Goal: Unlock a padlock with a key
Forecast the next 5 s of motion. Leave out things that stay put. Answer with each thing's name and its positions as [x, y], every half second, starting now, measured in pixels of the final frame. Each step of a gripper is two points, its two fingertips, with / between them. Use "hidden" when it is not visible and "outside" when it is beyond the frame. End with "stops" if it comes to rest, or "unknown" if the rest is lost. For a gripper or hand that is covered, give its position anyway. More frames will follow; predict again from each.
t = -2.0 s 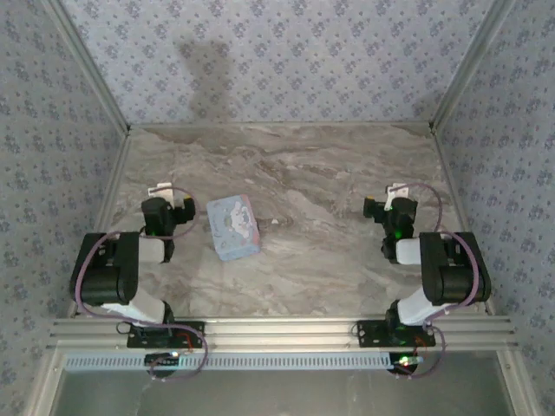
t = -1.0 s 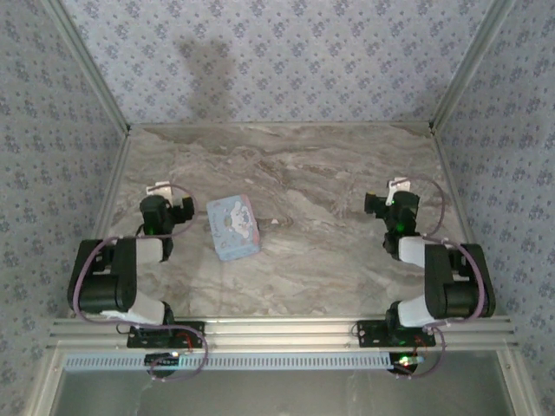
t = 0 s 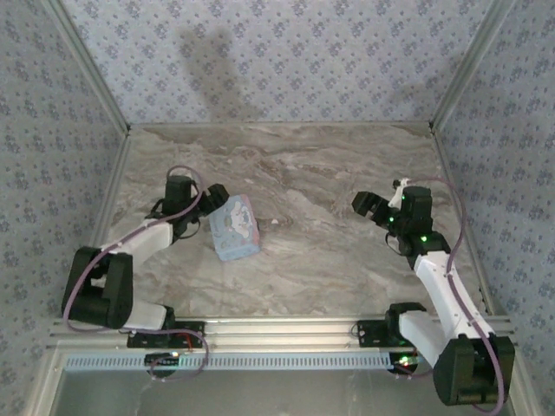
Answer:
light blue cartoon tin box: [233, 227] [256, 223] [268, 223] [270, 224] [276, 222] stops
small blue padlock: [258, 227] [273, 239] [278, 244] stops
robot's left gripper: [203, 200]/[222, 187] [248, 184]/[268, 176] [267, 187]/[289, 183] [232, 220]/[255, 212] [249, 206]/[271, 198] [244, 206]/[266, 198] [227, 222]/[249, 213] [226, 225]/[248, 216] [226, 227]/[248, 217] [226, 227]/[248, 218] [231, 217]/[253, 209]
robot's right gripper: [357, 195]/[379, 205] [342, 210]/[364, 218] [324, 214]/[345, 218] [297, 209]/[315, 211] [299, 211]/[316, 212] [333, 190]/[346, 194] [331, 198]/[341, 201] [332, 203]/[339, 205] [335, 203]/[339, 204] [337, 201]/[338, 202] [344, 173]/[344, 173]

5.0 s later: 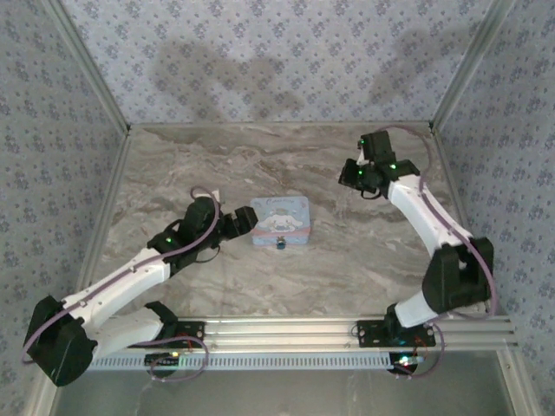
robot's left gripper: [231, 218]/[253, 209] [258, 181]/[274, 177] [297, 160]/[304, 158] [307, 161]/[311, 160] [305, 163]/[311, 161] [313, 163]/[318, 160] [316, 161]/[319, 157] [314, 160]/[316, 157] [315, 158]/[316, 157] [313, 165]/[317, 161] [311, 169]/[315, 163]
robot's right gripper: [344, 174]/[344, 174] [338, 161]/[338, 162] [318, 167]/[318, 167] [315, 169]/[315, 169] [317, 167]/[317, 167] [316, 164]/[316, 164] [315, 165]/[315, 165] [315, 171]/[315, 171] [315, 174]/[315, 174] [317, 172]/[318, 172] [320, 164]/[320, 165]

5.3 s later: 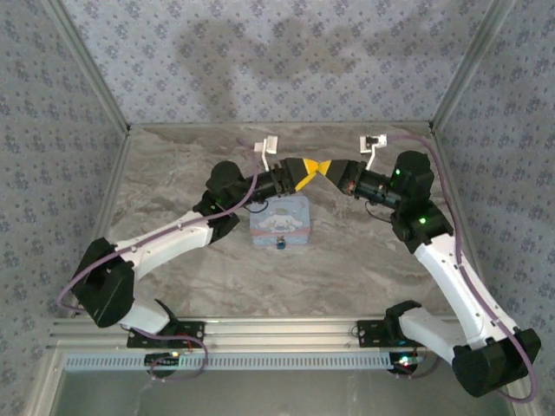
robot's left gripper: [315, 165]/[316, 159] [317, 164]/[318, 159] [317, 163]/[318, 159] [316, 161]/[317, 160] [316, 163]/[317, 160] [316, 162]/[316, 161] [316, 163]/[317, 163] [315, 166]/[315, 166] [320, 169]/[321, 169] [317, 168]/[319, 167] [304, 164]/[306, 163]
robot's right gripper: [319, 164]/[319, 164] [317, 165]/[317, 165] [317, 167]/[317, 167] [319, 169]/[319, 169] [320, 172]/[320, 172] [321, 173]/[321, 174] [323, 172]/[325, 175] [330, 171]/[332, 173] [321, 173]/[323, 174] stops

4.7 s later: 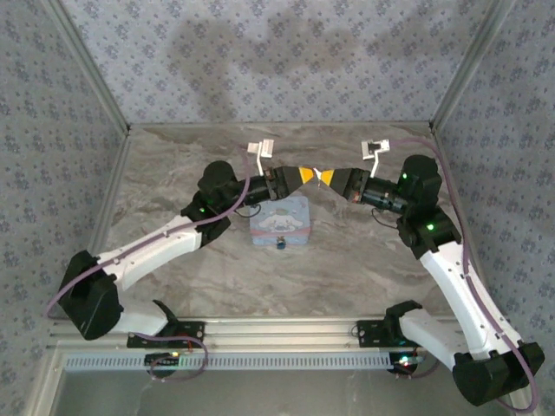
small silver keys on a ring: [317, 176] [316, 179] [317, 189] [311, 187] hidden hidden [310, 189] [311, 183] stops
robot's right gripper: [322, 173]/[322, 173] [320, 176]/[320, 176] [319, 187]/[319, 187] [314, 186]/[315, 186] [312, 184]/[313, 183] [311, 184]/[311, 184] [324, 187]/[341, 177] [318, 183]/[325, 180] [315, 179]/[317, 177] [316, 174]/[318, 173] [314, 174]/[315, 173]

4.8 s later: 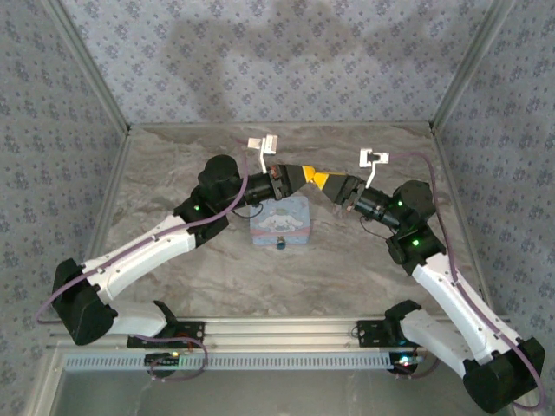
robot's left gripper: [313, 165]/[313, 165] [311, 164]/[311, 164] [309, 165]/[309, 165] [308, 163]/[308, 163] [309, 164]/[309, 164] [308, 164]/[310, 164] [301, 163]/[304, 162] [308, 169]/[309, 169] [307, 169]/[309, 169] [273, 193]/[286, 192] [260, 242]/[284, 240]

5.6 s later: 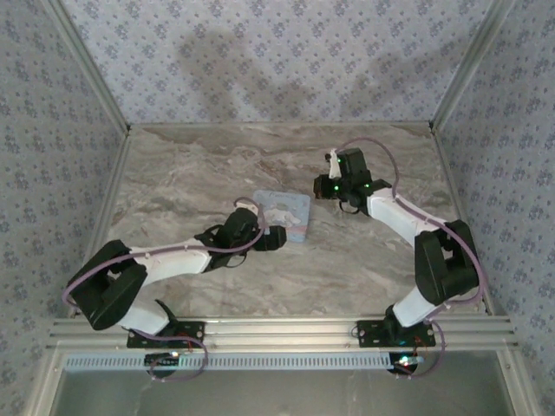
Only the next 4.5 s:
light blue cartoon tin box: [280, 216] [283, 211] [283, 210] [285, 209] [287, 208] [288, 207] [291, 207] [295, 210] stops
robot's left gripper: [258, 228]/[283, 227] [269, 227]/[293, 229] [275, 229]/[297, 237] [288, 232]/[304, 243] [289, 228]/[302, 235] [289, 227]/[300, 231] [294, 228]/[305, 232] [299, 230]/[310, 234] [301, 229]/[307, 230] [301, 228]/[304, 228]

